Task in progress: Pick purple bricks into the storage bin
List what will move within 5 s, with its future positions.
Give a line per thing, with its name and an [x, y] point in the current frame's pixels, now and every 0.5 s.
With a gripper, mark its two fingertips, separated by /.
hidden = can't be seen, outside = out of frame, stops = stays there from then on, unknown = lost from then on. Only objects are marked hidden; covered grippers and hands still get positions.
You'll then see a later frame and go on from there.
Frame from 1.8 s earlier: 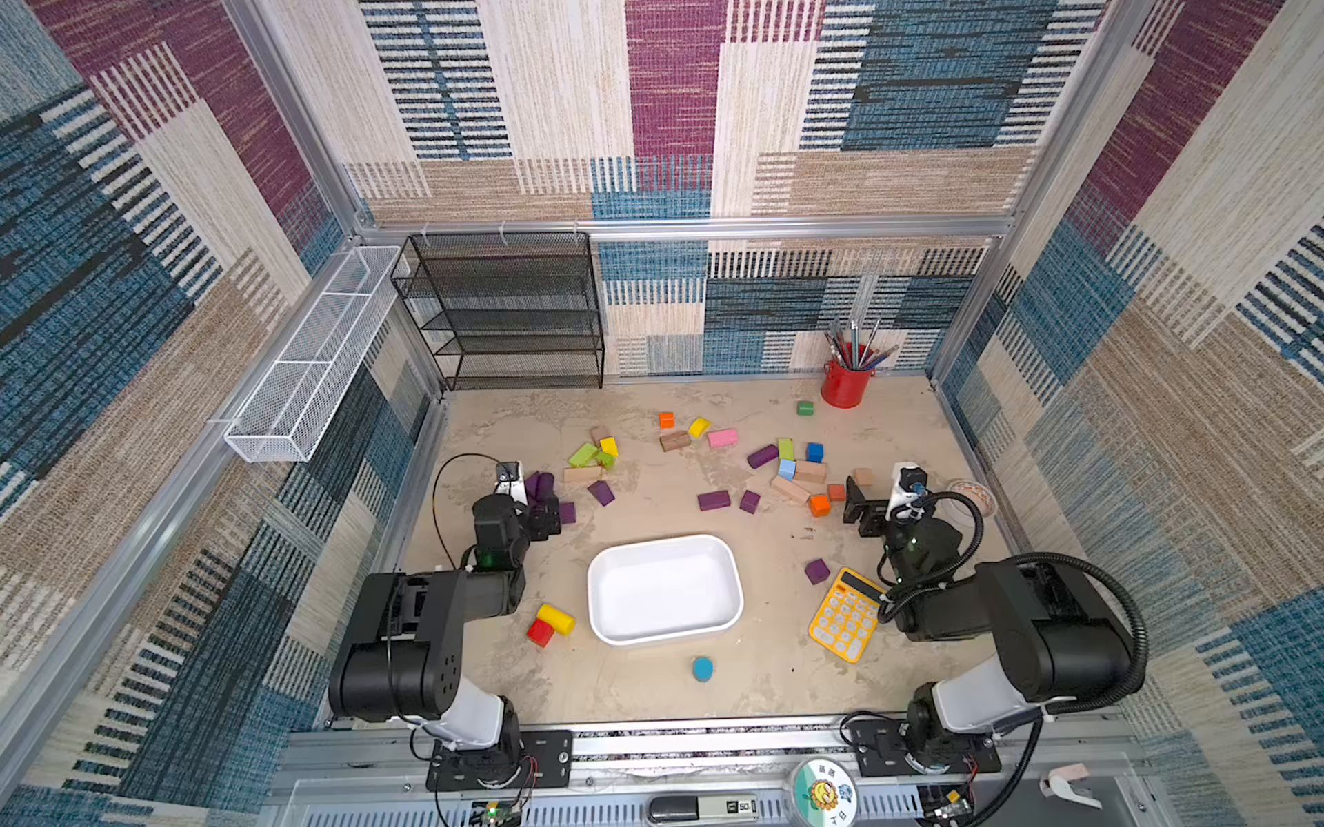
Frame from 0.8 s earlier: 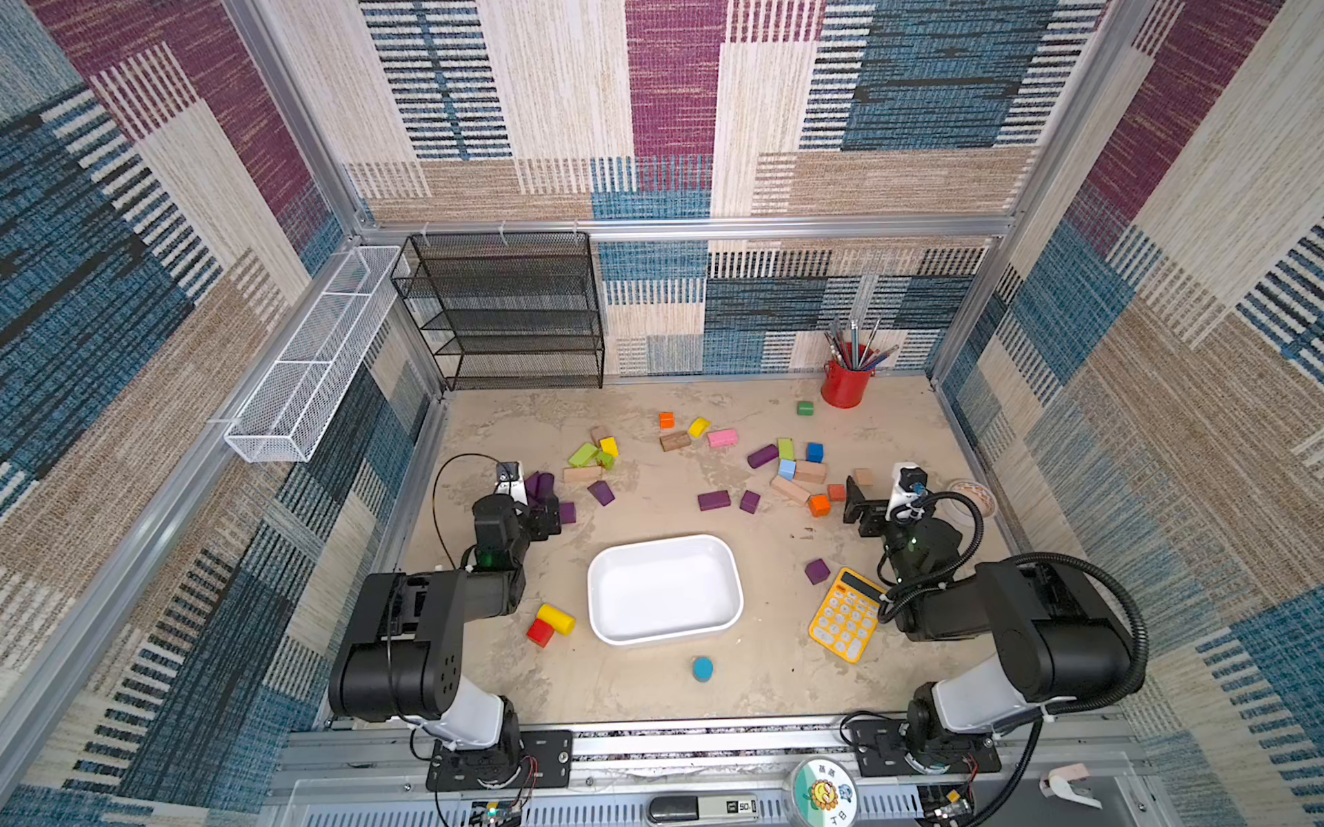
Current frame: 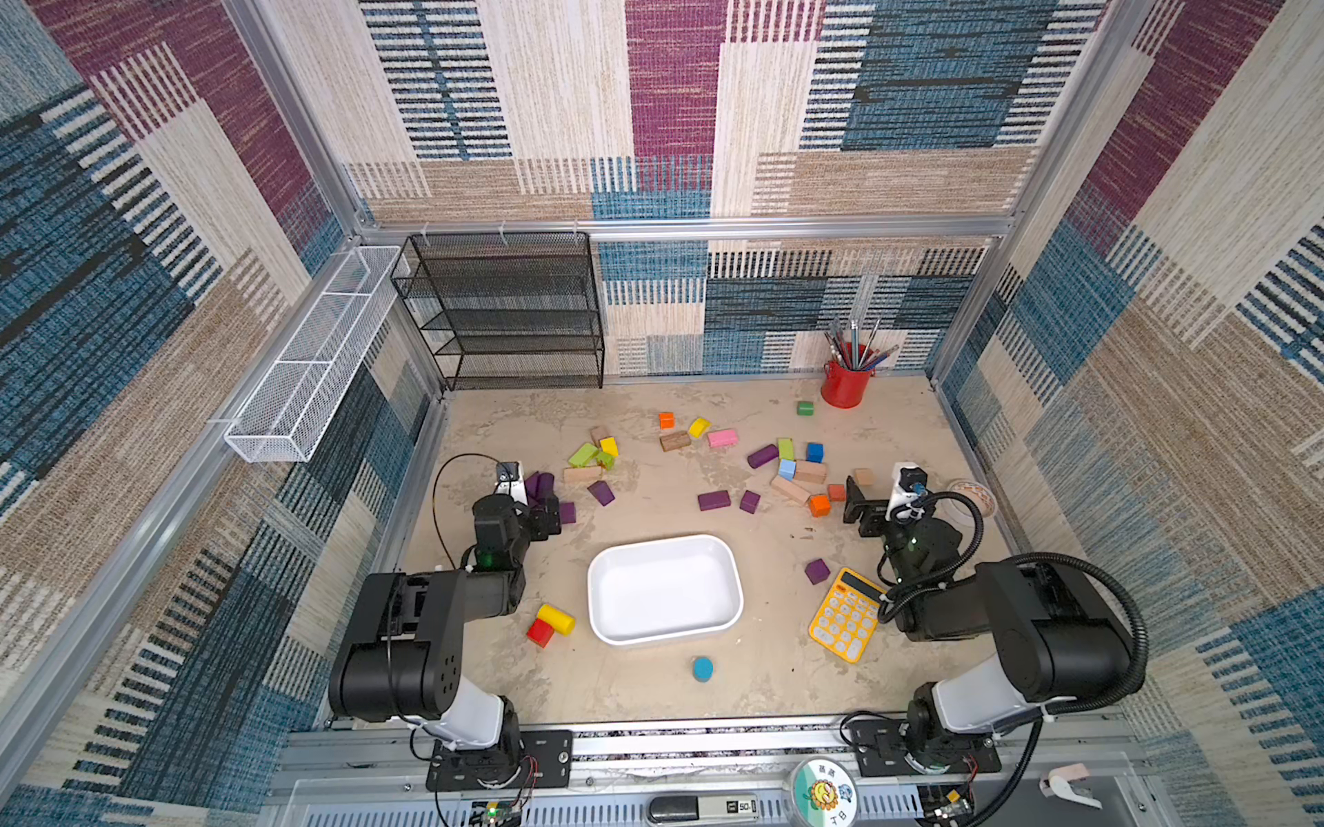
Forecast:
robot's left gripper: [500, 497]/[551, 494] [499, 496]/[550, 493] [502, 495]/[552, 493] [506, 499]/[557, 498] [503, 500]/[555, 499] [507, 487]/[561, 487] [512, 472]/[566, 474] [519, 463]/[574, 465] [534, 473]/[585, 475] [551, 486]/[606, 485] [554, 527]/[608, 523]
robot's right gripper: [850, 479]/[903, 478] [850, 479]/[903, 478] [850, 479]/[903, 477] [852, 487]/[905, 486] [857, 489]/[912, 487] [864, 482]/[920, 482] [873, 479]/[930, 482] [876, 473]/[932, 480] [854, 467]/[909, 471] [838, 461]/[892, 462] [820, 443]/[873, 445]

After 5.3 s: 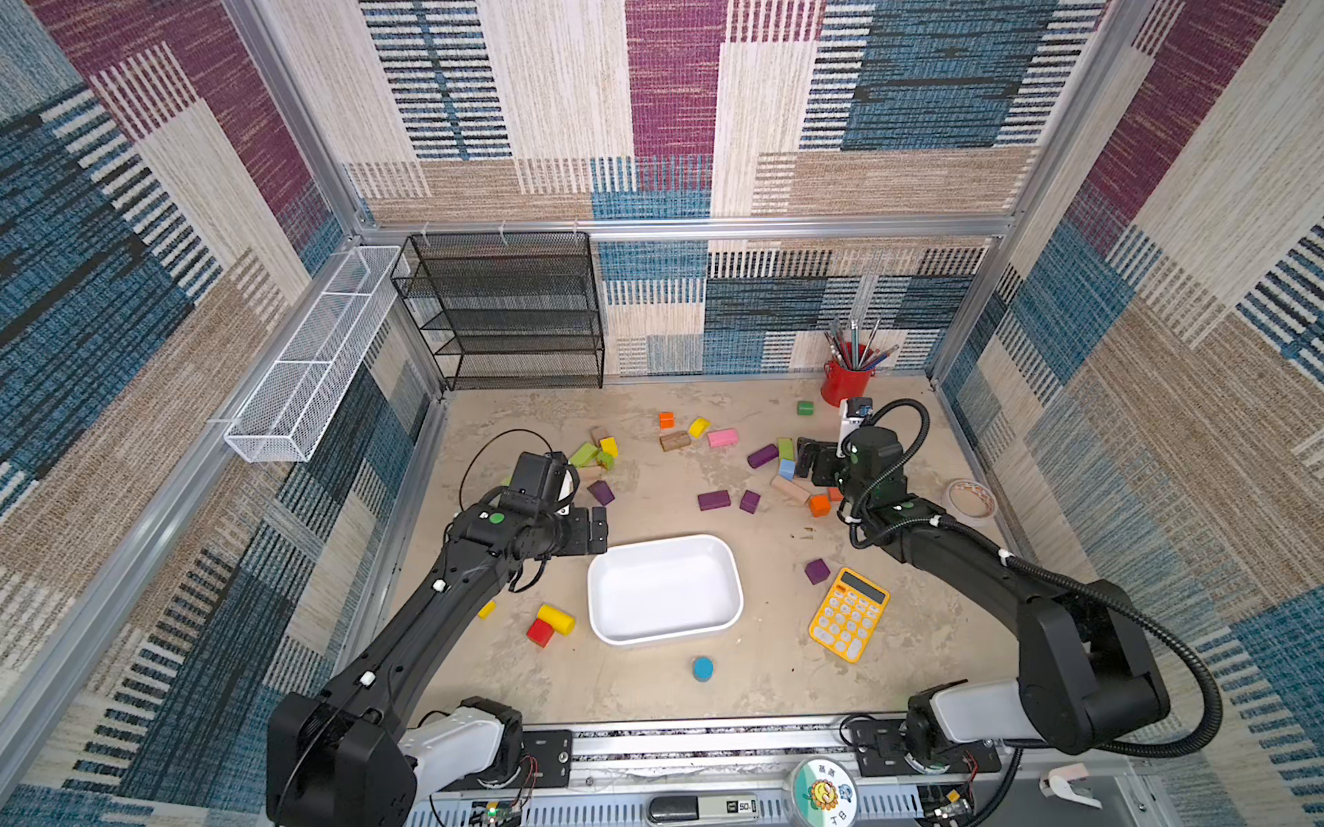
robot's left gripper: [552, 533]/[606, 530] [557, 536]/[610, 532] [565, 537]/[617, 531] [572, 541]/[621, 533] [581, 541]/[628, 533] [586, 543]/[632, 535] [591, 544]/[635, 535] [591, 544]/[635, 535] [586, 540]/[630, 529] stops
robot's right gripper: [799, 442]/[850, 444] [741, 444]/[791, 451] [731, 465]/[771, 476] [742, 488]/[772, 499] [736, 489]/[764, 501] [740, 498]/[762, 506] [744, 500]/[762, 506] [750, 500]/[766, 505] [754, 501]/[771, 504] [750, 498]/[766, 499] [724, 498]/[739, 495]

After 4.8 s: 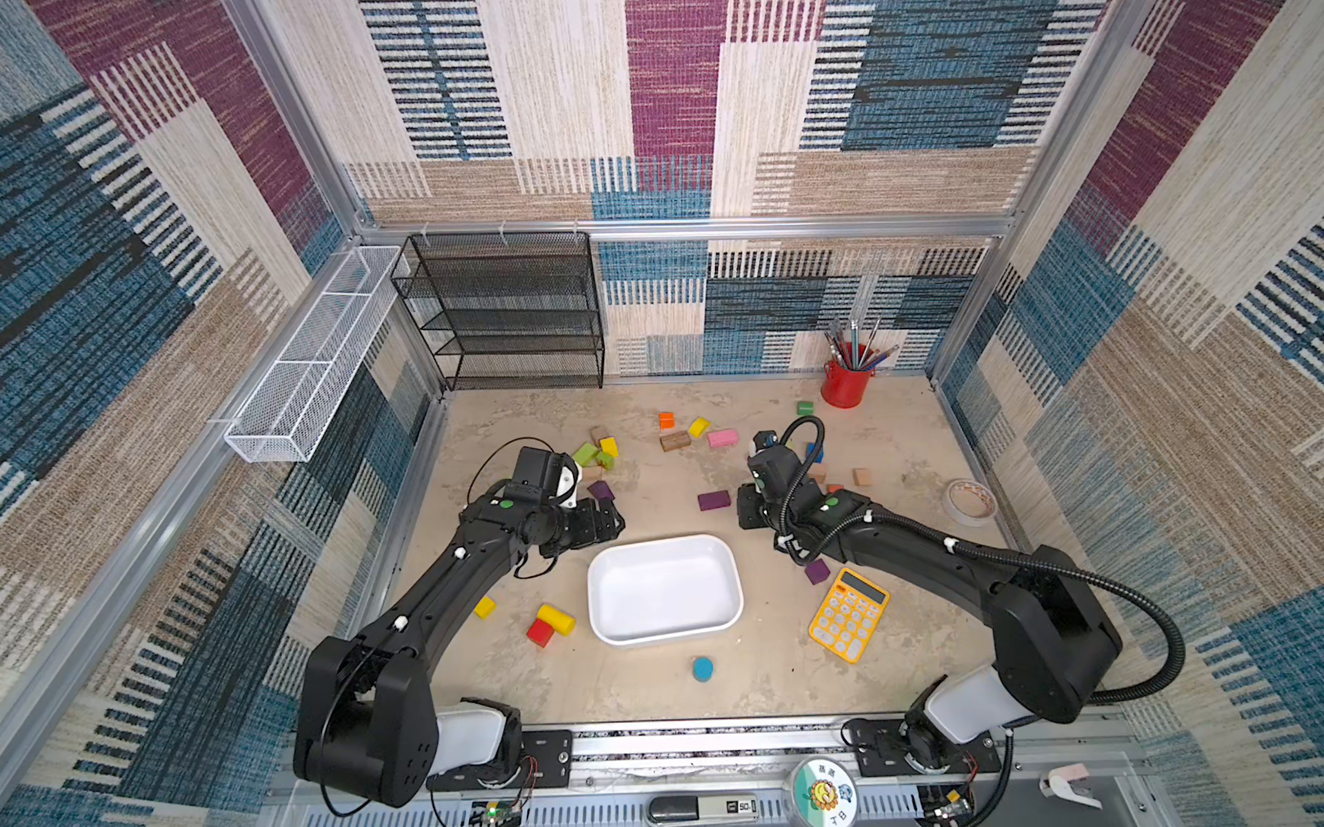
robot's left gripper: [580, 537]/[623, 524] [578, 536]/[621, 523] [572, 534]/[615, 520] [558, 538]/[603, 520] [550, 540]/[594, 520] [532, 542]/[578, 518] [515, 544]/[561, 516] [509, 543]/[555, 514] [510, 543]/[556, 514] [507, 543]/[554, 514] [492, 545]/[540, 516]
robot's right gripper: [739, 497]/[754, 496] [692, 516]/[707, 509] [660, 541]/[673, 531] [633, 571]/[645, 559] [618, 587]/[629, 574] [618, 581]/[630, 570] [613, 580]/[626, 570] [612, 585]/[627, 574] [604, 582]/[626, 566] [603, 572]/[629, 553] [624, 566]/[651, 541]

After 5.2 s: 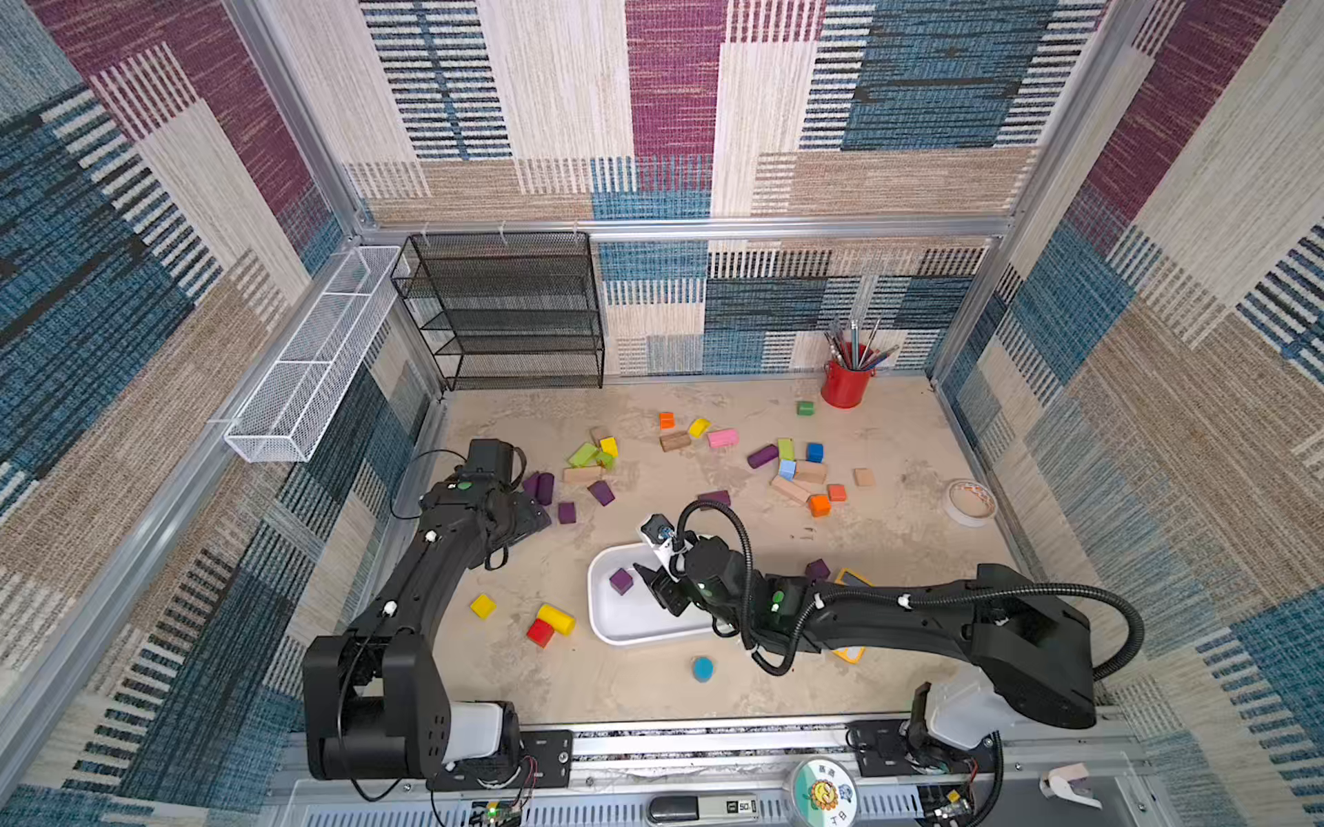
robot's left gripper: [484, 549]/[531, 521] [471, 532]/[514, 507] [474, 526]/[508, 501] [475, 531]/[502, 504] [473, 531]/[496, 504] [472, 526]/[492, 501] [475, 530]/[491, 508] [477, 528]/[487, 514] [484, 525]/[493, 511] [490, 531]/[500, 518] [493, 540]/[504, 526]
robot's right gripper: [635, 566]/[660, 540] [638, 577]/[655, 548] [654, 590]/[668, 560] [652, 592]/[666, 563] [649, 598]/[662, 568] [647, 599]/[660, 570] [646, 599]/[659, 571] [646, 598]/[658, 570] [650, 596]/[663, 568] stops

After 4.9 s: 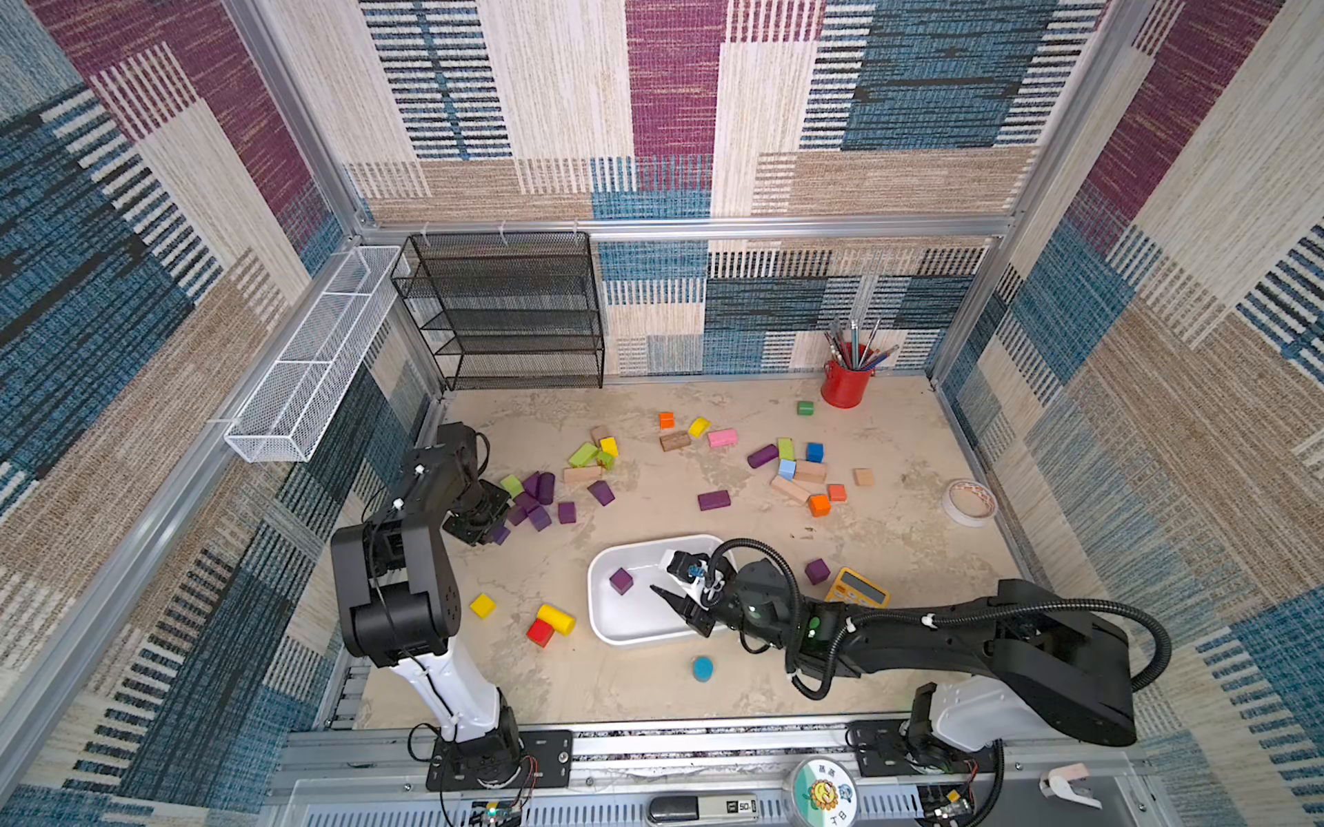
violet cube: [499, 533] [521, 548] [546, 550] [574, 547] [612, 548] [641, 559] [650, 566] hidden hidden [650, 575] [650, 575]
robot's left gripper: [491, 540]/[501, 526] [514, 553]/[526, 539] [538, 553]/[552, 541] [564, 548]/[579, 537] [605, 543]/[622, 536] [633, 558]/[651, 556] [639, 568]/[657, 567] [642, 574]/[660, 573] [640, 575]/[657, 574] [641, 566]/[661, 565] [632, 557]/[659, 556]
robot's right gripper: [652, 587]/[666, 561] [651, 585]/[666, 558] [660, 565]/[677, 541] [685, 533]/[706, 516] [712, 513]/[735, 503] [729, 508]/[752, 501] stops

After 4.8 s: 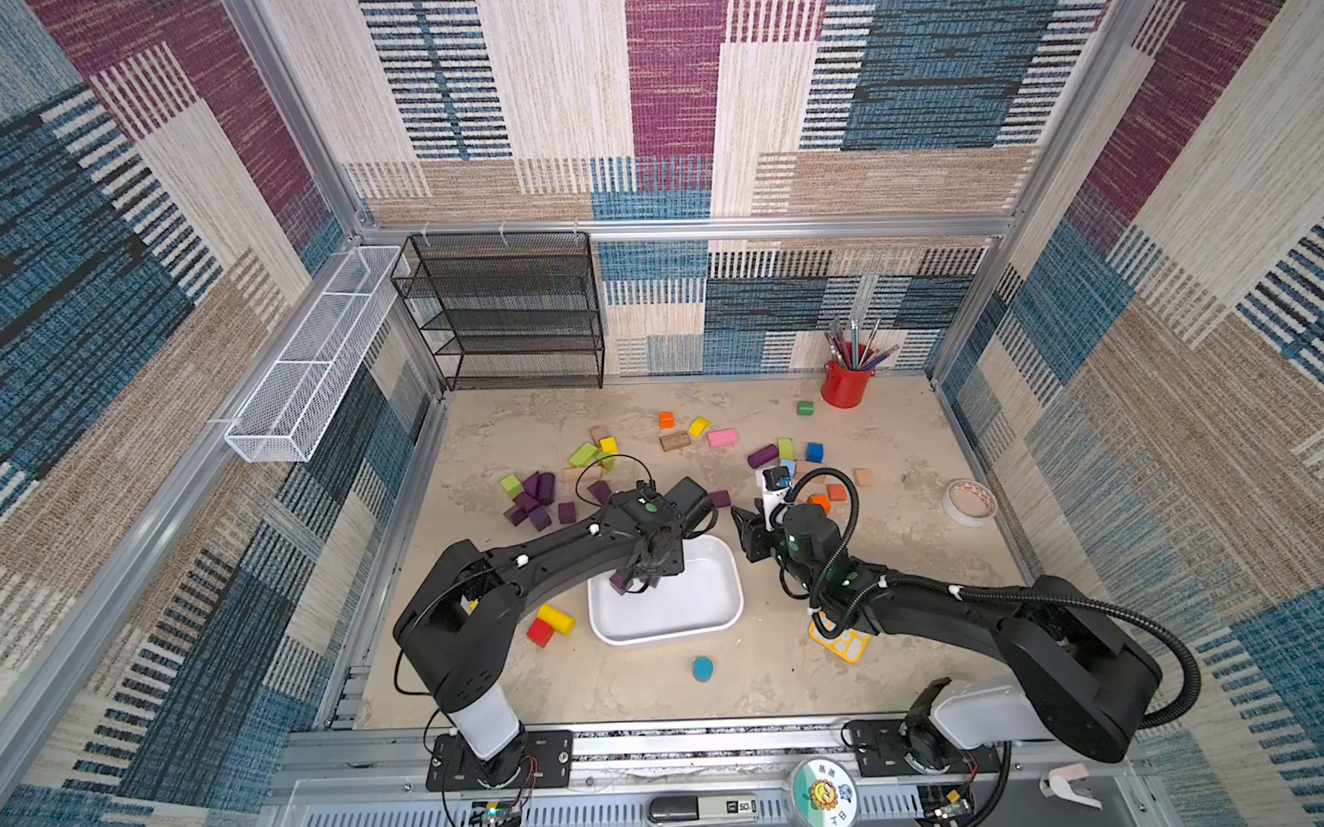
robot's left gripper: [636, 562]/[662, 561] [614, 546]/[648, 543] [573, 528]/[607, 518] [524, 528]/[555, 513] [504, 530]/[533, 511] [503, 524]/[531, 505] [504, 521]/[528, 504] stops
robot's right gripper: [733, 509]/[755, 502] [733, 508]/[756, 501] [732, 508]/[754, 501] [723, 514]/[744, 505] [706, 525]/[739, 506] [698, 534]/[737, 507] stops

